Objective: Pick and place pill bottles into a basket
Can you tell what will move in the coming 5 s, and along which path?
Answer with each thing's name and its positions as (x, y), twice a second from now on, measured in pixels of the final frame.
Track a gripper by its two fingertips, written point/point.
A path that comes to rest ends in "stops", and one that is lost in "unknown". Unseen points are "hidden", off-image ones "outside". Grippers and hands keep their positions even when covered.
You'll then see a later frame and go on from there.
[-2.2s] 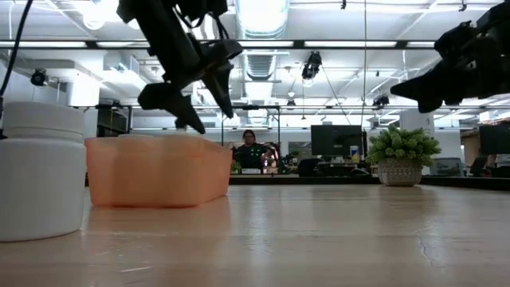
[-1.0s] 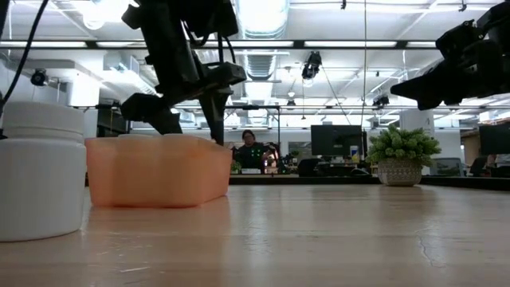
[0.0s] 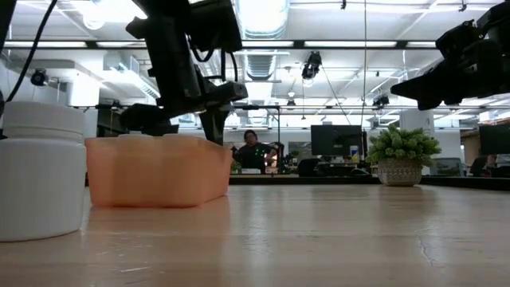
white pill bottle: hidden hidden hidden hidden (220, 88) (215, 82) (208, 71) (210, 69) (214, 61) (218, 59) (222, 62)
robot's left gripper: (184, 157)/(213, 150) (189, 174)/(219, 168) (198, 166)/(212, 163) (196, 138)/(209, 134) (209, 94)/(218, 86) (206, 84)/(210, 74) (200, 72)/(202, 64) (202, 70)/(204, 63) (206, 61)/(208, 54) (208, 61)/(210, 52) (208, 65)/(211, 55)
robot's right gripper: (391, 91)/(391, 91) (391, 91)/(391, 91) (391, 91)/(391, 91) (390, 85)/(390, 85) (384, 49)/(384, 50) (337, 17)/(327, 32) (276, 18)/(265, 40) (233, 29)/(226, 49) (228, 41)/(222, 57) (227, 47)/(224, 56) (233, 50)/(229, 59)

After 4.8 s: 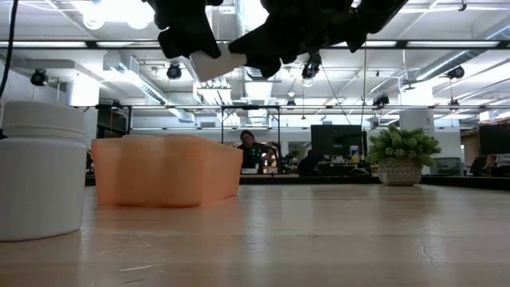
white pill bottle: (218, 61) (228, 64) (238, 66) (248, 68) (255, 67) (258, 65) (257, 64) (245, 78) (236, 104) (231, 121) (228, 135)
robot's left gripper: (208, 63)/(210, 53) (211, 62)/(214, 52) (214, 57)/(216, 45) (173, 64)/(171, 51) (180, 40)/(181, 30) (184, 42)/(185, 33) (178, 34)/(179, 24) (181, 23)/(183, 14) (165, 9)/outside (160, 34)/(161, 25) (159, 27)/(158, 17)
robot's right gripper: (229, 49)/(225, 57) (238, 45)/(235, 54) (246, 47)/(241, 56) (265, 64)/(258, 73) (267, 58)/(260, 66) (269, 55)/(262, 61) (268, 56)/(262, 62) (254, 69)/(248, 74) (245, 97)/(239, 100) (238, 105)/(231, 106) (238, 124)/(230, 125)

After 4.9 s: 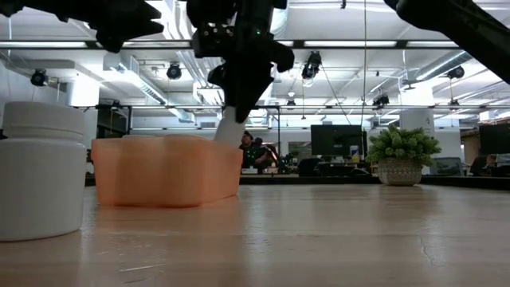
white pill bottle: (229, 133) (224, 140) (224, 146) (225, 153) (225, 160) (226, 162) (226, 163) (227, 166) (228, 168) (228, 168) hidden
orange plastic basket: (167, 171) (167, 171) (167, 171) (167, 171) (168, 171) (170, 171) (174, 171) (177, 171) stops
robot's right gripper: (238, 122)/(231, 123) (231, 129)/(224, 129) (233, 131)/(225, 132) (232, 142)/(224, 142) (228, 149)/(220, 148) (231, 152)/(221, 150) (236, 153)/(220, 149) (240, 158)/(222, 155) (241, 158)/(223, 156) (243, 163)/(221, 161) (242, 166)/(219, 163)

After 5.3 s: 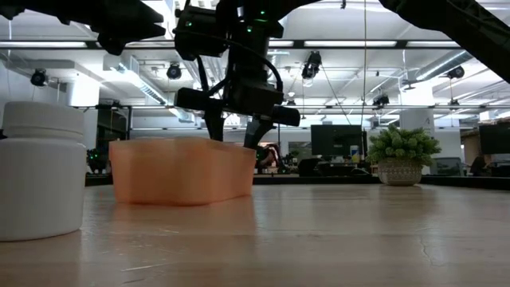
robot's left gripper: (161, 30)/(160, 20) (161, 30)/(160, 20) (161, 30)/(160, 20) (161, 30)/(160, 20) (161, 30)/(160, 20) (161, 32)/(161, 22) (160, 25)/(156, 12) (148, 18)/(140, 2) (135, 27)/(126, 12) (132, 24)/(124, 10) (134, 26)/(128, 16)
robot's right gripper: (242, 165)/(219, 163) (235, 165)/(211, 160) (232, 164)/(207, 158) (233, 165)/(195, 154) (234, 136)/(200, 124) (258, 121)/(234, 122) (251, 100)/(231, 112) (201, 29)/(183, 63) (182, 22)/(172, 50) outside/(280, 17) outside/(279, 10)

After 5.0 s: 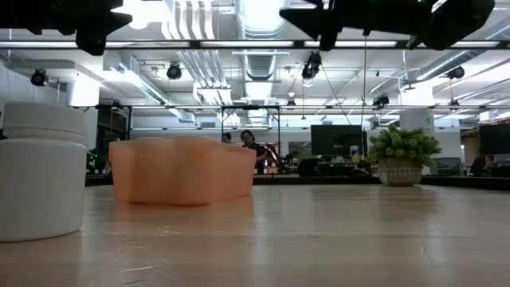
robot's left gripper: (134, 26)/(128, 16) (133, 44)/(127, 36) (131, 50)/(124, 42) (131, 50)/(124, 42) (129, 57)/(122, 49) (128, 59)/(121, 51) (126, 63)/(120, 56) (127, 66)/(120, 57) (82, 5)/outside outside outside
robot's right gripper: outside/(279, 13) outside/(278, 20) (323, 24)/(323, 36) (359, 33)/(359, 33) (383, 43)/(383, 43) (394, 71)/(394, 71) (394, 94)/(394, 94) stops

